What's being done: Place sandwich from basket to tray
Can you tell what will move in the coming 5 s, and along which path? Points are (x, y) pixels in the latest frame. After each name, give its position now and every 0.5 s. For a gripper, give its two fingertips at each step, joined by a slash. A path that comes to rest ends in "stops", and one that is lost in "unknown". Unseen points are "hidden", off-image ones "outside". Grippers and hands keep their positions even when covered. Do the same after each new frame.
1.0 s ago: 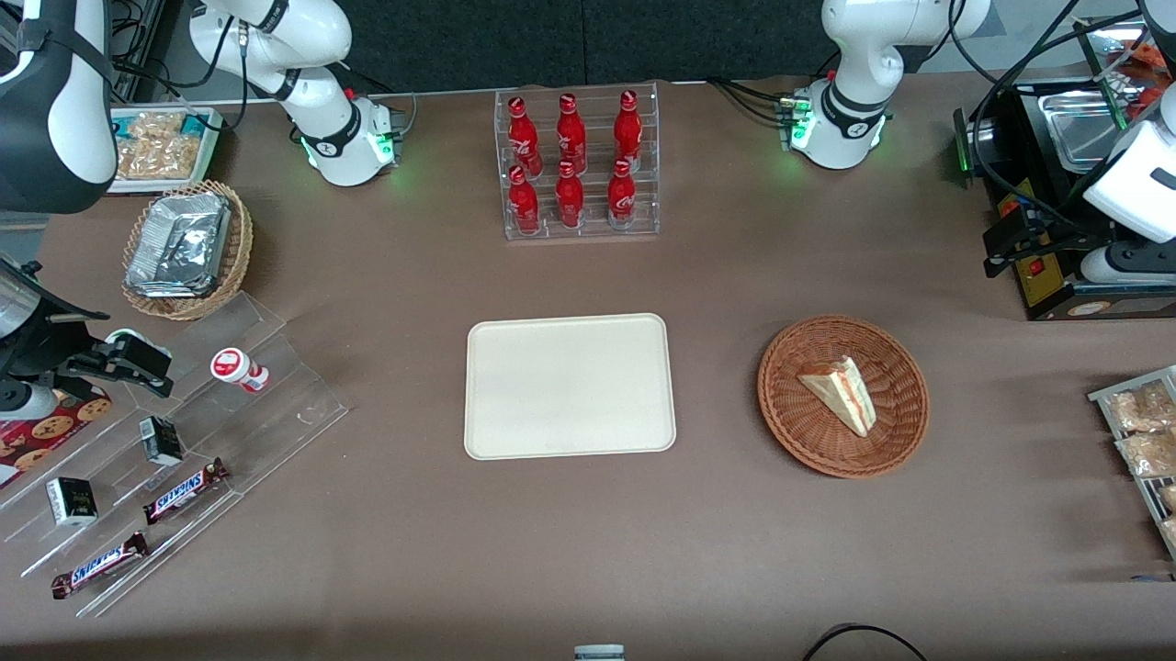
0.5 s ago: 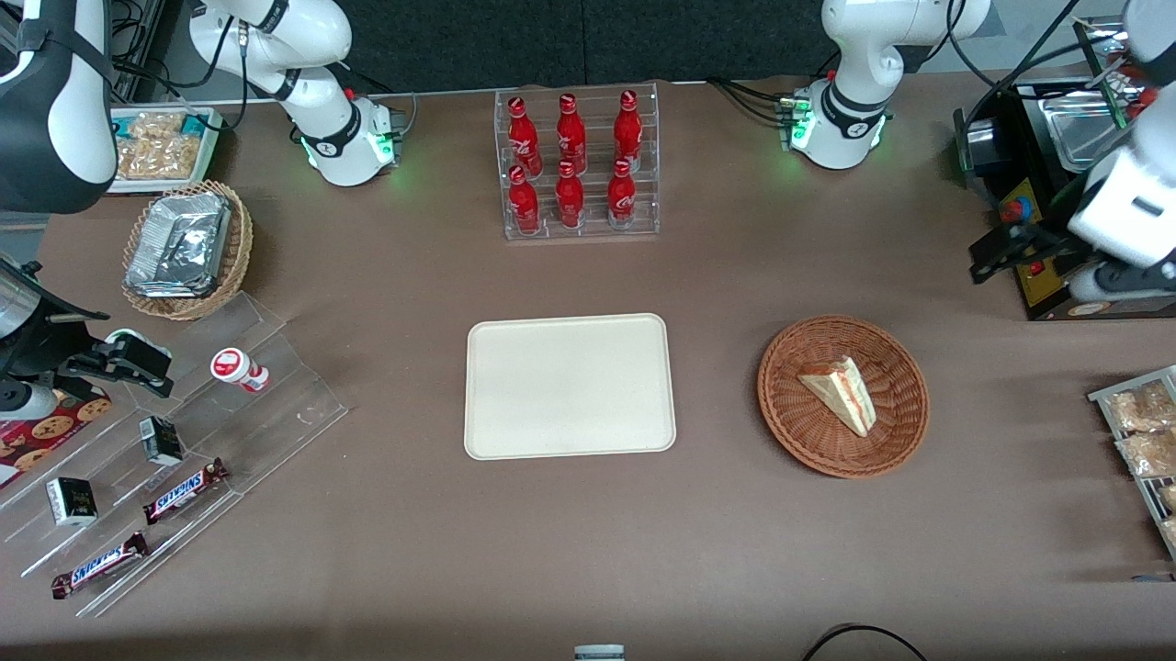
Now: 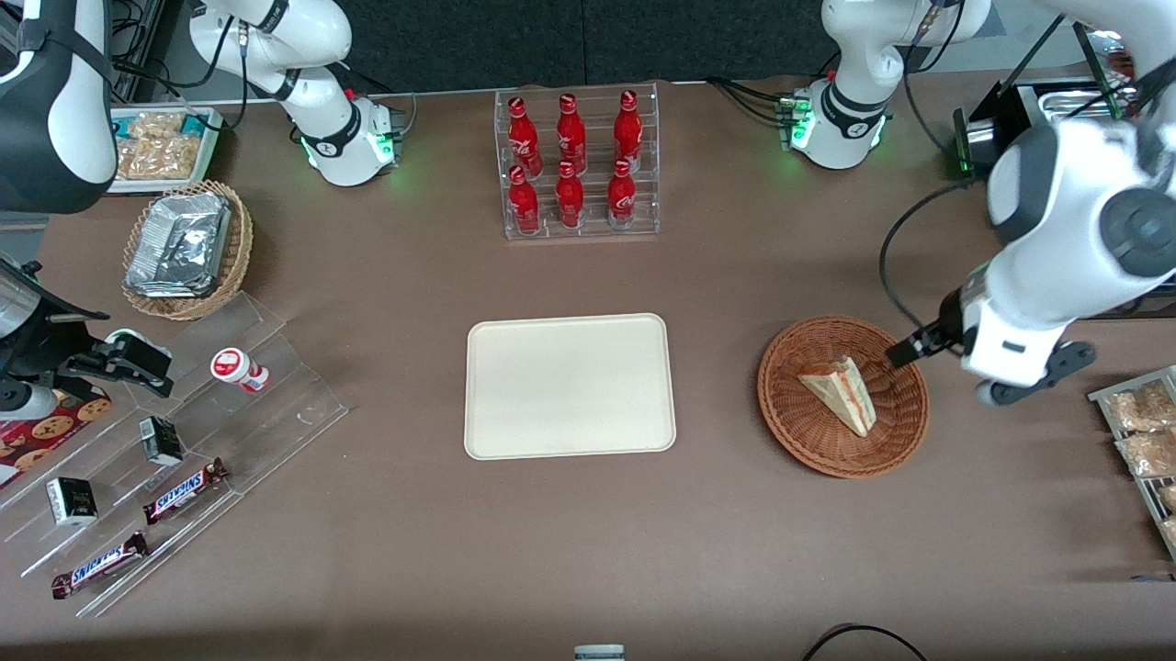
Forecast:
wrapped triangular sandwich: (842, 393) (842, 393) (842, 394) (843, 398) (818, 399) (738, 394) (626, 396) (575, 391) (568, 387) stops
gripper: (897, 357)/(951, 329) (861, 388)/(900, 354) (839, 400)/(869, 364) (827, 399)/(847, 375) (829, 398)/(840, 388) (723, 373)/(734, 369) (612, 371)/(622, 369) (570, 371)/(581, 370) (557, 378)/(581, 375) (549, 385)/(600, 375) (628, 376)/(686, 364)

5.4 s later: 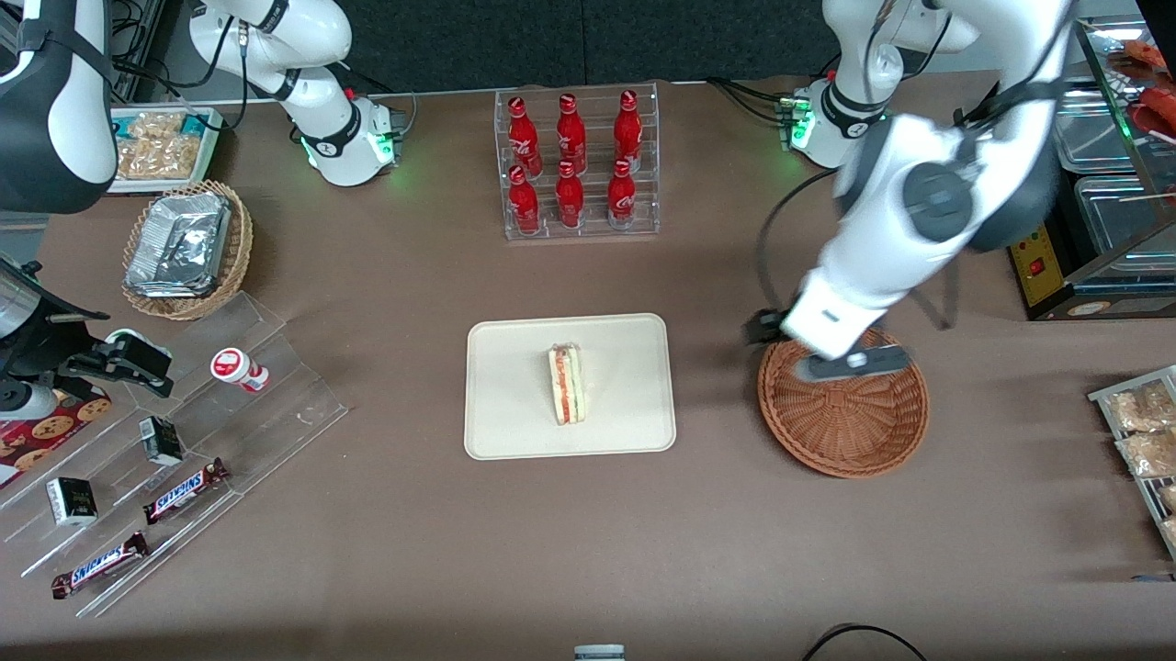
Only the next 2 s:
gripper: (755, 347)/(814, 341) (886, 280)/(949, 279) (931, 242)/(1001, 242) (947, 266)/(1022, 264) (945, 270)/(1020, 268)

